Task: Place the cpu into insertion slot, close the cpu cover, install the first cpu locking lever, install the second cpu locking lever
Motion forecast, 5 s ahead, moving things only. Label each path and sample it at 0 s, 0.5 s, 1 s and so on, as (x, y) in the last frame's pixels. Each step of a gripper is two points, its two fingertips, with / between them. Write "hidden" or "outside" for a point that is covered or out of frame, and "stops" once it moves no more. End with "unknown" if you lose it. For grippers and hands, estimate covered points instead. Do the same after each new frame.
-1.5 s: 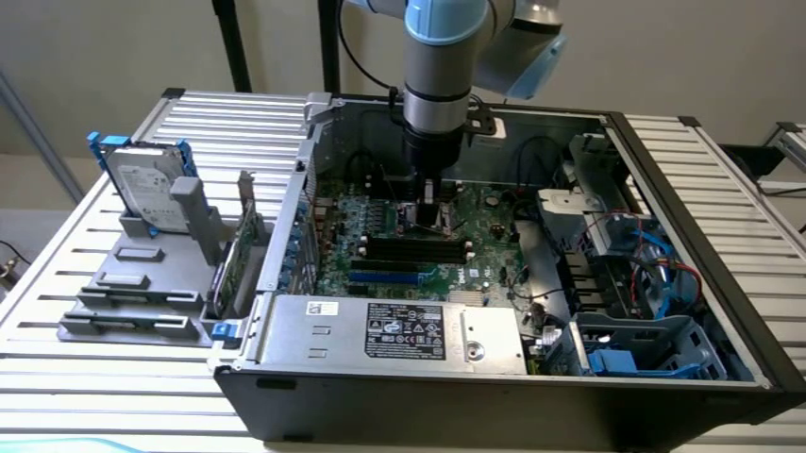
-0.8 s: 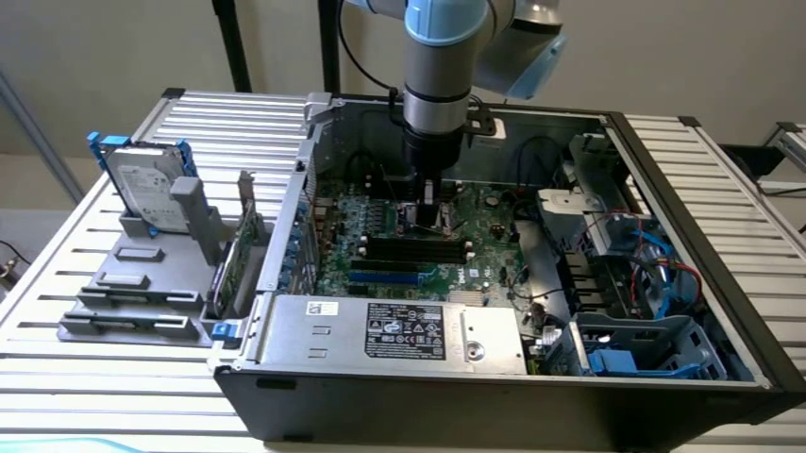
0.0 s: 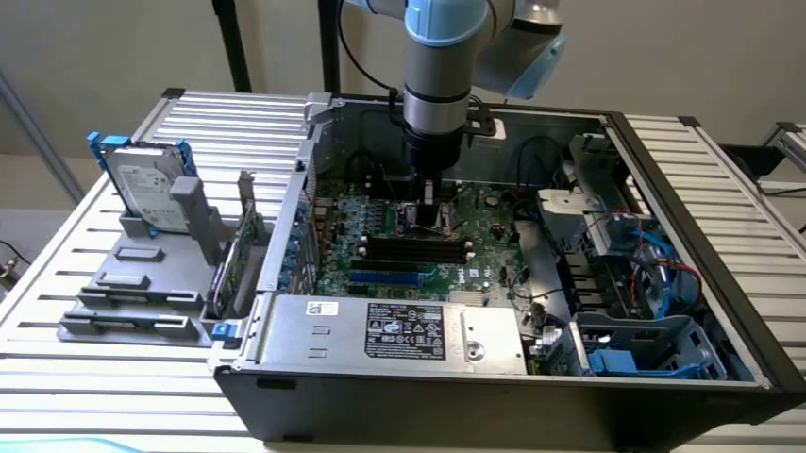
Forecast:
gripper: (423, 234)/(423, 213) (423, 235)/(423, 210) (423, 234)/(423, 210) (423, 230)/(424, 205) (423, 224)/(423, 203) (416, 218)/(416, 206) (404, 210)/(404, 209) stops

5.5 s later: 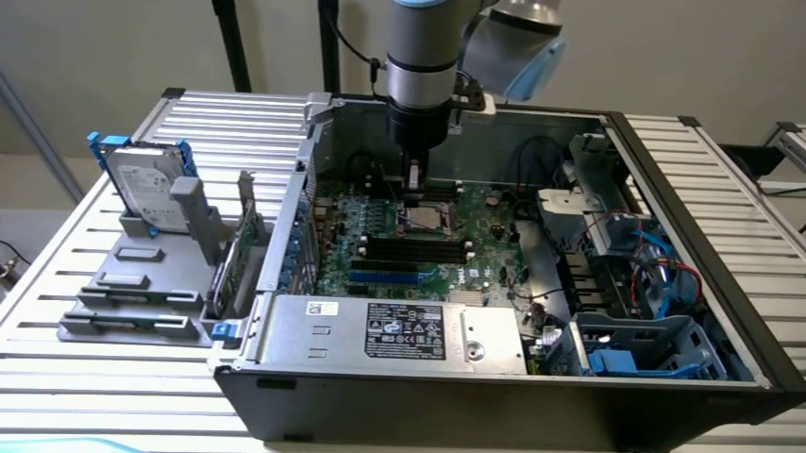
gripper: (412, 207)/(412, 207) (427, 205)/(427, 204) (444, 201)/(444, 201) (460, 197)/(460, 196) (477, 193)/(477, 193) (492, 194)/(492, 194) (499, 197)/(499, 196) (498, 201)/(497, 201) (496, 206)/(496, 206) (491, 206)/(491, 206) (484, 205)/(484, 205)

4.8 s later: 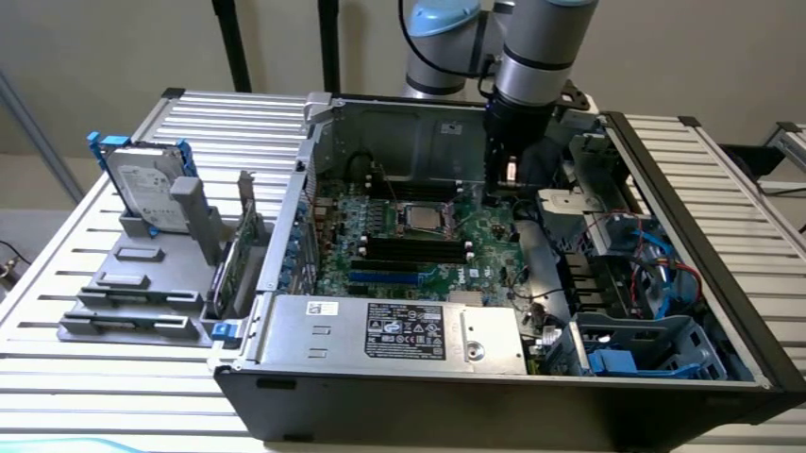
first metal CPU locking lever: (467, 220) (461, 214) (452, 211) (441, 216) (428, 225) stops
gripper: (487, 206)/(487, 205) (478, 204)/(478, 204) (466, 203)/(466, 202) (455, 201)/(455, 201) (444, 201)/(444, 200) (434, 200)/(434, 200) (424, 200)/(424, 200) (416, 201)/(416, 200) (411, 203)/(411, 203) (406, 208)/(406, 207) (401, 213)/(401, 212)

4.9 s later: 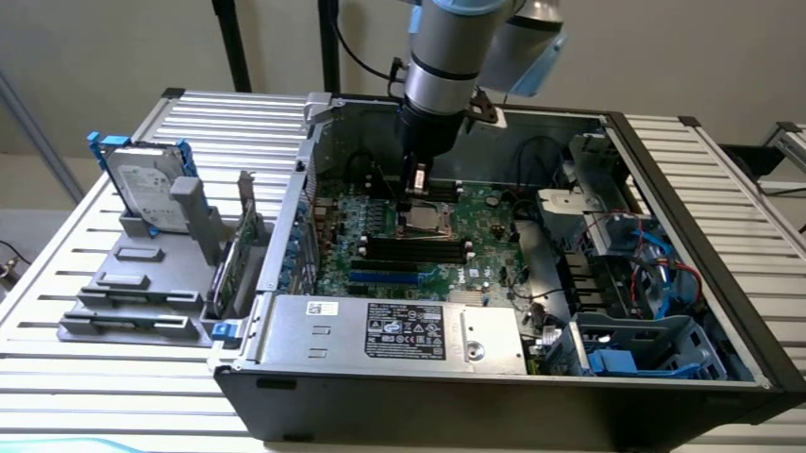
gripper: (402, 212)/(402, 211) (400, 216)/(400, 215) (399, 219)/(399, 218) (399, 220)/(399, 220) (399, 222)/(399, 222) (399, 224)/(399, 224) (399, 225)/(399, 225) (398, 222)/(398, 222) (393, 218)/(394, 218) (384, 216)/(384, 215) (379, 215)/(380, 215)

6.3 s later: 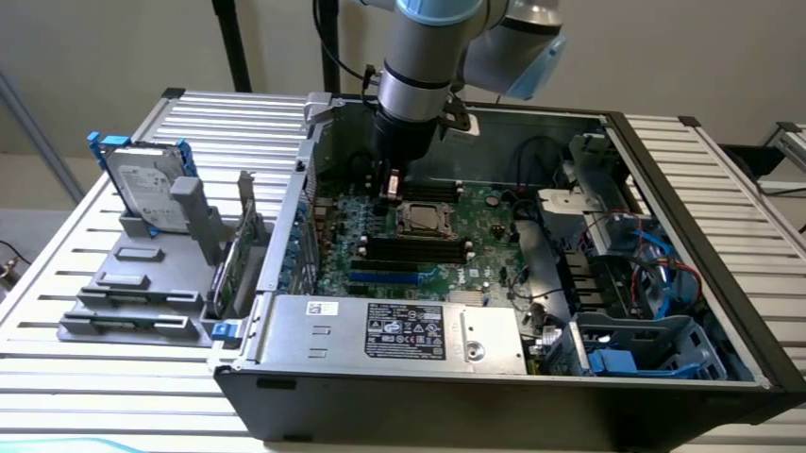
gripper: (379, 215)/(379, 214) (375, 214)/(375, 214) (372, 211)/(372, 211) (372, 208)/(372, 207) (372, 203)/(372, 203) (373, 199)/(373, 199) (373, 196)/(373, 196) (374, 195)/(374, 195) (374, 193)/(374, 193) stops

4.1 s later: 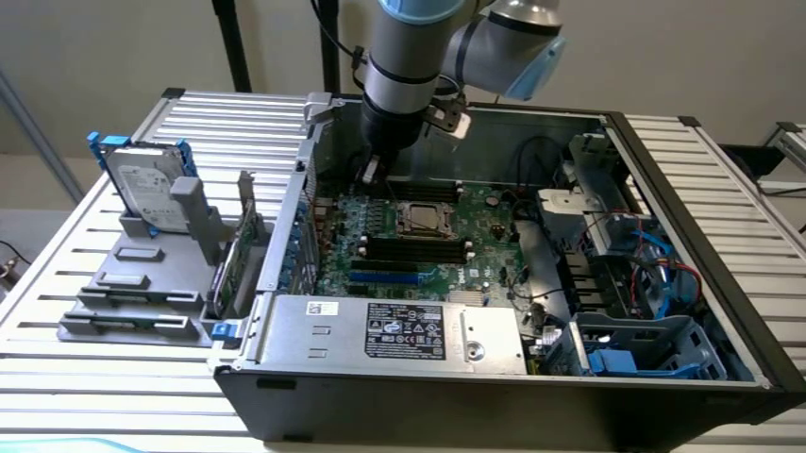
second metal CPU locking lever: (389, 186) (389, 186) (389, 186) (389, 186) (389, 186) (389, 186) (391, 187) (396, 188) (401, 190) (406, 191) (411, 193)
gripper: (374, 193)/(374, 193) (372, 191)/(372, 191) (369, 189)/(369, 189) (367, 186)/(367, 186) (365, 181)/(365, 181) (365, 177)/(366, 177) (368, 175)/(368, 175) (369, 174)/(369, 173) (373, 172)/(373, 172) (384, 172)/(384, 171) (399, 171)/(399, 171)

